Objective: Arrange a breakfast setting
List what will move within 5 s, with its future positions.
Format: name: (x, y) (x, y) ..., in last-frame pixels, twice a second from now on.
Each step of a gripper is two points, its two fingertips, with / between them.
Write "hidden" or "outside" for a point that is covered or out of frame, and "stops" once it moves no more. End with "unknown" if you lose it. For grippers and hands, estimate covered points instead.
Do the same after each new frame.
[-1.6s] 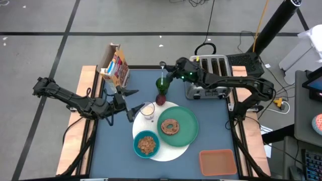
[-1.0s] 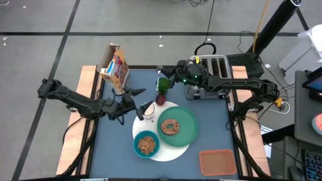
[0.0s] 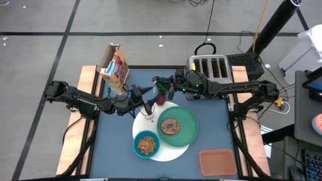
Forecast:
metal spoon with light blue handle: (154, 87) (154, 87) (154, 88) (154, 88) (153, 89) (139, 98) (131, 118) (130, 125) (129, 131) stops
robot's left gripper: (153, 88)/(159, 97) (154, 91)/(157, 94) (155, 91)/(156, 93) (155, 92)/(156, 93) (154, 91)/(155, 92) (140, 103)/(140, 104) (132, 123)/(133, 124) (130, 135)/(130, 135) (127, 137)/(127, 137) stops
robot's right gripper: (157, 80)/(157, 80) (157, 80)/(157, 80) (157, 80)/(157, 80) (157, 80)/(157, 80) (157, 89)/(157, 86) (167, 102)/(166, 98) (168, 107)/(166, 103) stops

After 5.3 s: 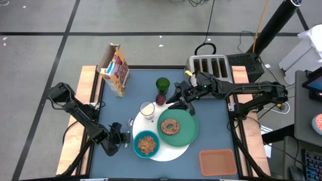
robot's left gripper: (128, 137)/(128, 137) (127, 137)/(129, 137) (126, 138)/(129, 138) (129, 139)/(131, 140) (130, 109)/(130, 112) (117, 83)/(118, 87) (118, 83)/(120, 86) (121, 88)/(122, 91) stops
robot's right gripper: (168, 108)/(166, 103) (168, 108)/(166, 103) (168, 108)/(166, 103) (171, 100)/(169, 96) (184, 89)/(184, 88) (195, 86)/(195, 86) (194, 93)/(194, 93) (200, 96)/(199, 95) (202, 95)/(202, 95) (205, 96)/(205, 96) (204, 94)/(204, 93)

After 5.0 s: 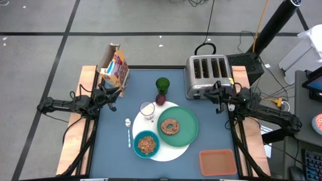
robot's right gripper: (204, 94)/(204, 93) (202, 94)/(202, 94) (199, 100)/(199, 100) (199, 103)/(199, 103) (198, 106)/(198, 106) (198, 107)/(198, 107) (199, 106)/(199, 106) (200, 105)/(200, 104) stops

